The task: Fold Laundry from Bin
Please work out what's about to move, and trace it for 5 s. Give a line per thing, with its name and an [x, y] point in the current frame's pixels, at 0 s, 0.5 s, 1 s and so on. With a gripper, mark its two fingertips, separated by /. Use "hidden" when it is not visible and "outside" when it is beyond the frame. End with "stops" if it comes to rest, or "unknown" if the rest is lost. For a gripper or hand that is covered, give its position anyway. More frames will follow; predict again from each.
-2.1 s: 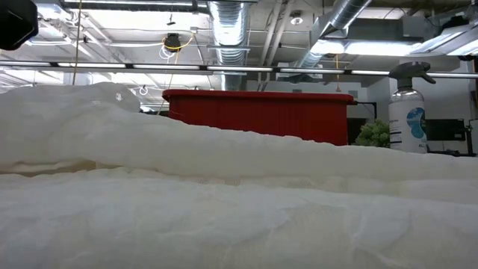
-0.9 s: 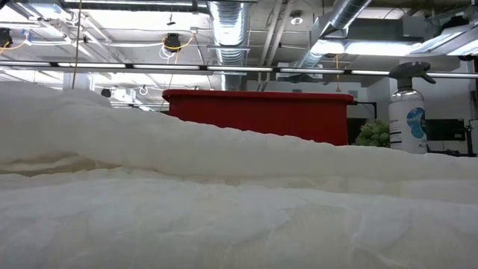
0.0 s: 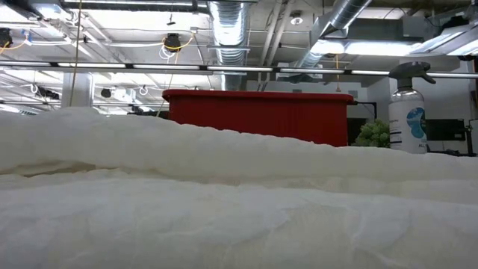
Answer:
white cloth: [224, 197] [224, 197] [224, 198] [224, 199] [224, 200] [224, 200] [226, 203] [229, 202] [233, 197] [235, 188] [235, 188]
robot's left gripper: [30, 9]/outside outside/[22, 59] outside [4, 35]/[21, 3] [98, 36]/[104, 5] [106, 140]/[108, 125] [124, 197]/[129, 193] [136, 193]/[143, 187] [173, 198]/[185, 194] [190, 157]/[198, 145] [148, 83]/[152, 68]
robot's right gripper: outside outside outside outside outside outside outside outside outside [412, 140]/[412, 139] [461, 80]/[461, 80]

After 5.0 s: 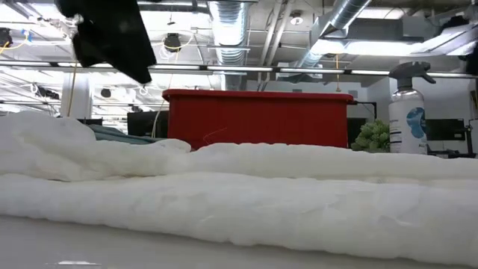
robot's left gripper: [148, 83]/[152, 68] outside outside outside outside outside outside outside outside outside outside
robot's right gripper: [461, 80]/[461, 80] [476, 19]/[476, 21] outside outside outside outside outside outside outside outside outside

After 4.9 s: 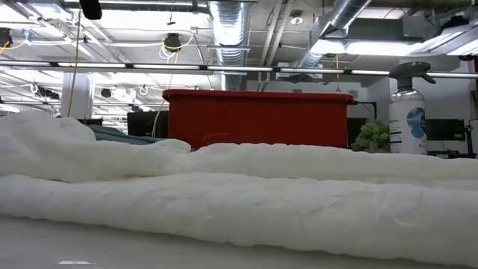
white cloth: [235, 188] [235, 188] [235, 188] [235, 188] [235, 188] [235, 188] [235, 189] [234, 191] [232, 193] [229, 200] [228, 203]
robot's left gripper: outside outside outside [155, 11]/outside [168, 25]/[168, 4] outside [78, 70]/[64, 48] [61, 136]/[45, 123] [9, 201]/[9, 195] outside outside
robot's right gripper: outside outside outside outside outside outside outside outside outside [351, 39]/[351, 39] outside

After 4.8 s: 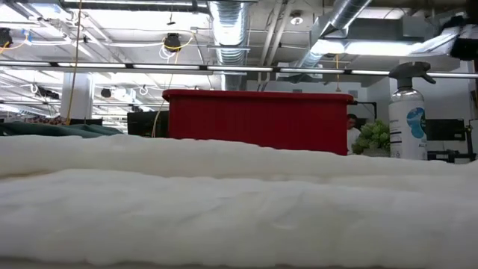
white cloth: [228, 203] [228, 203] [226, 187] [223, 172] stops
robot's left gripper: outside outside outside outside outside outside [238, 19]/outside [342, 33]/outside [345, 89]/[358, 61] [339, 99]/[353, 74] [337, 102]/[351, 78]
robot's right gripper: outside outside [376, 185]/[376, 185] [338, 152]/[338, 152] [425, 114]/[433, 117] [406, 130]/[438, 133] [423, 135]/[456, 139] [428, 152]/[458, 164] [423, 155]/[448, 171] [414, 145]/[437, 162] [425, 189]/[449, 195]

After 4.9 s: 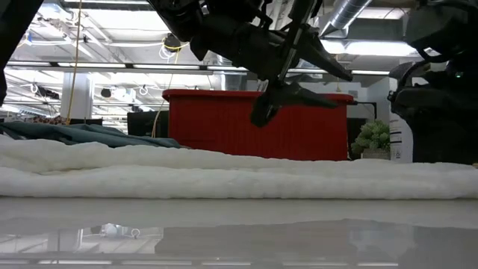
white cloth: [224, 173] [225, 173] [226, 173] [226, 173] [233, 171] [243, 167] [254, 161] [269, 157] [269, 157] [251, 160] [238, 165]
robot's left gripper: [338, 101]/[352, 76] [334, 106]/[349, 83] [325, 2]/outside [256, 87]/[256, 87] [245, 177]/[245, 177] [264, 189]/[264, 189] [293, 177]/[293, 177] [359, 187]/[359, 187] [319, 122]/[319, 122] [259, 34]/[259, 34] [254, 12]/[254, 12]
robot's right gripper: [421, 183]/[446, 191] [430, 198]/[440, 200] [432, 200]/[433, 200] [436, 201]/[437, 201] [434, 191]/[435, 191] [396, 138]/[397, 139] [369, 89]/[370, 90] [370, 86]/[371, 87] [371, 82]/[372, 82] [329, 87]/[330, 88] [282, 98]/[282, 99]

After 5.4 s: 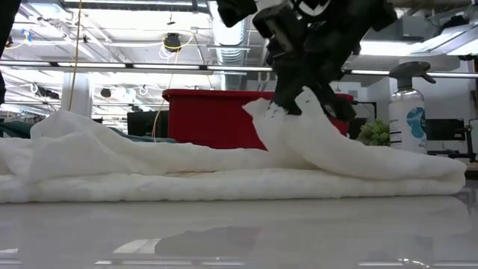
robot's left gripper: [254, 8]/[254, 8] [254, 8]/[254, 8] [252, 4]/[252, 4] outside outside [251, 67]/[251, 67] [258, 91]/[258, 91] [233, 132]/[233, 132] [225, 141]/[225, 141] [260, 83]/[260, 83] [263, 149]/[263, 149]
robot's right gripper: [269, 123]/[269, 124] [260, 124]/[264, 128] [242, 97]/[261, 123] [277, 57]/[291, 84] [249, 88]/[264, 116] [245, 76]/[255, 107] [244, 80]/[255, 110] [244, 81]/[255, 110] [251, 68]/[259, 104] [254, 71]/[261, 106] [267, 89]/[274, 119]

